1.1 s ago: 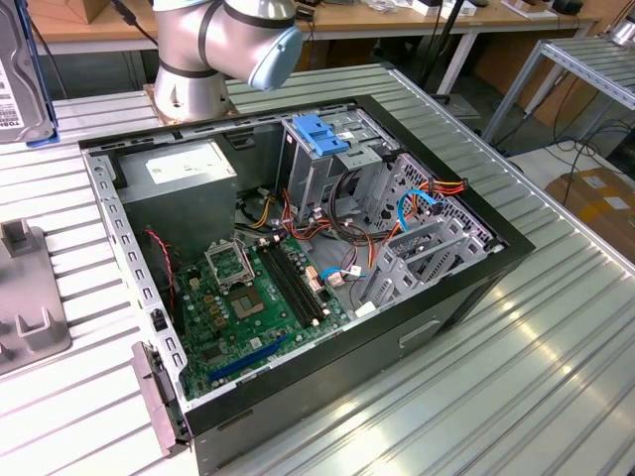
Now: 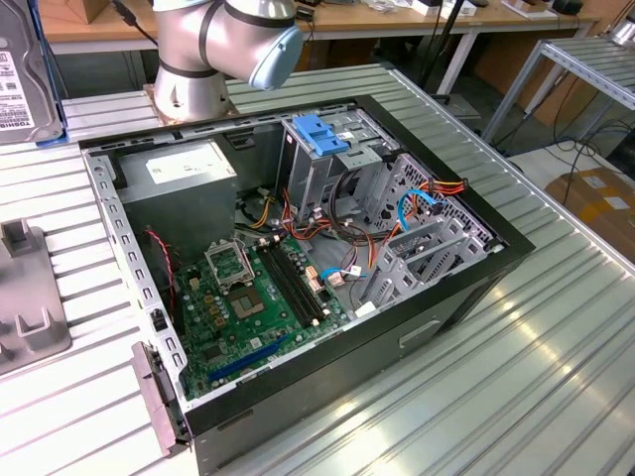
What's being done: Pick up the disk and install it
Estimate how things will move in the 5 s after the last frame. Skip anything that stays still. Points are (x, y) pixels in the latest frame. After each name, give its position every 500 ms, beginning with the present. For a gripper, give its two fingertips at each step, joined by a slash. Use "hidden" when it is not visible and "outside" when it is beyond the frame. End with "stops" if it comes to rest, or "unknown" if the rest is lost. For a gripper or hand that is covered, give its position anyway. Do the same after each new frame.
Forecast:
hard disk in blue caddy: (5, 65) (6, 65) (7, 65) (8, 65) (10, 65) (12, 65) (14, 65) (16, 65) (20, 66) (23, 66) (26, 66)

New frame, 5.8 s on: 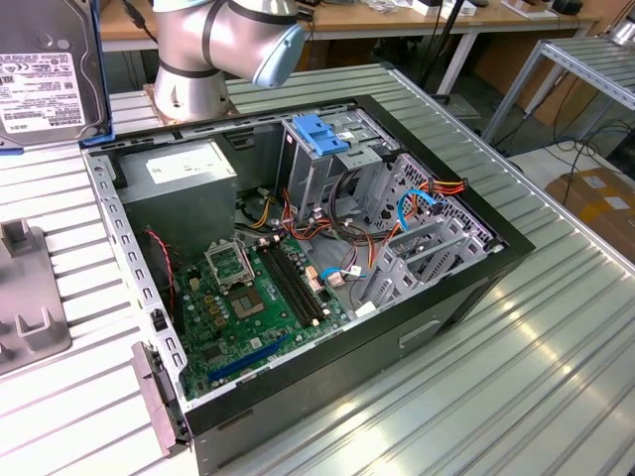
hard disk in blue caddy: (32, 66) (36, 66) (41, 67) (45, 68) (49, 69) (52, 70) (55, 71) (57, 72) (60, 74) (63, 75) (66, 76)
gripper: outside outside outside outside outside outside/(5, 51) (1, 31)/(7, 52) (4, 33)/(10, 54) (7, 34)/(13, 55) (9, 35)/(15, 56) (13, 37)/(19, 58)

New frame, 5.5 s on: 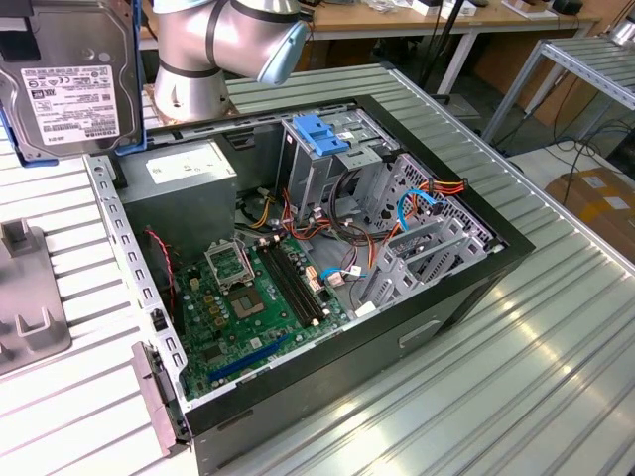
hard disk in blue caddy: (68, 77) (70, 79) (72, 80) (74, 82) (76, 83) (77, 84) (79, 86) (81, 87) (83, 89) stops
gripper: (16, 38)/(22, 60) (17, 39)/(24, 61) (19, 40)/(26, 62) (21, 42)/(28, 64) (23, 43)/(30, 65) (25, 45)/(32, 67) (27, 46)/(35, 69) (29, 48)/(37, 70) (31, 50)/(38, 72) (32, 51)/(40, 74) (34, 53)/(42, 76)

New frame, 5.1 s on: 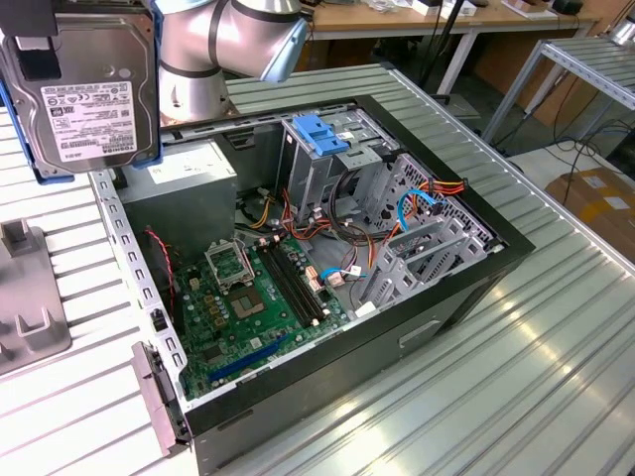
hard disk in blue caddy: (86, 93) (88, 95) (89, 96) (90, 97) (92, 100) (93, 102) (94, 105) (95, 107) (96, 108) stops
gripper: (34, 54)/(42, 77) (36, 56)/(43, 79) (37, 58)/(45, 81) (38, 59)/(46, 83) (39, 62)/(47, 85) (41, 64)/(49, 88) (42, 67)/(50, 91) (43, 69)/(51, 93) (44, 71)/(52, 96) stops

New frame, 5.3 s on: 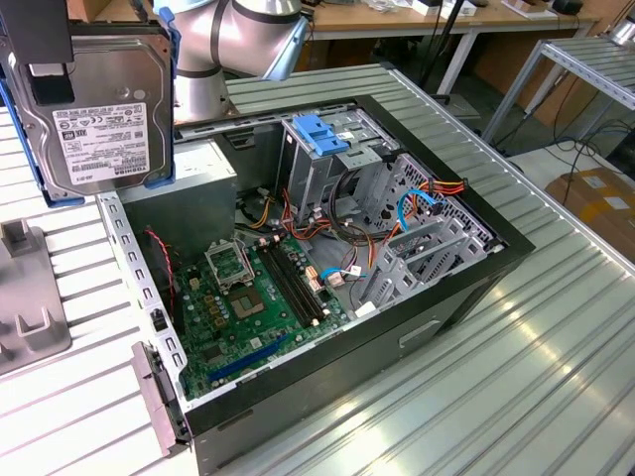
hard disk in blue caddy: (98, 113) (100, 115) (101, 118) (101, 120) (102, 123) (103, 126) (104, 128) (106, 131) (107, 134) (108, 137) (109, 139)
gripper: (46, 76)/(54, 101) (47, 78)/(55, 103) (48, 81)/(56, 106) (49, 83)/(57, 109) (50, 86)/(59, 113) (51, 89)/(60, 116) (52, 93)/(61, 120) (53, 96)/(62, 123) (54, 98)/(63, 125) (55, 101)/(64, 129) (56, 104)/(65, 132)

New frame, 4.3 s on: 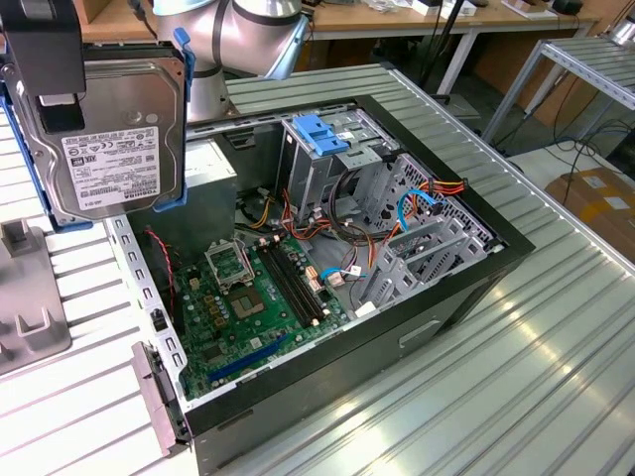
hard disk in blue caddy: (107, 136) (109, 138) (110, 140) (111, 143) (112, 146) (113, 149) (114, 152) (115, 155) (117, 158) (118, 161) (120, 165)
gripper: (55, 100)/(64, 128) (56, 103)/(65, 131) (57, 106)/(66, 134) (57, 108)/(67, 137) (59, 112)/(69, 141) (60, 116)/(70, 145) (61, 119)/(71, 148) (62, 121)/(72, 151) (63, 124)/(73, 154) (64, 128)/(75, 158) (66, 133)/(77, 164)

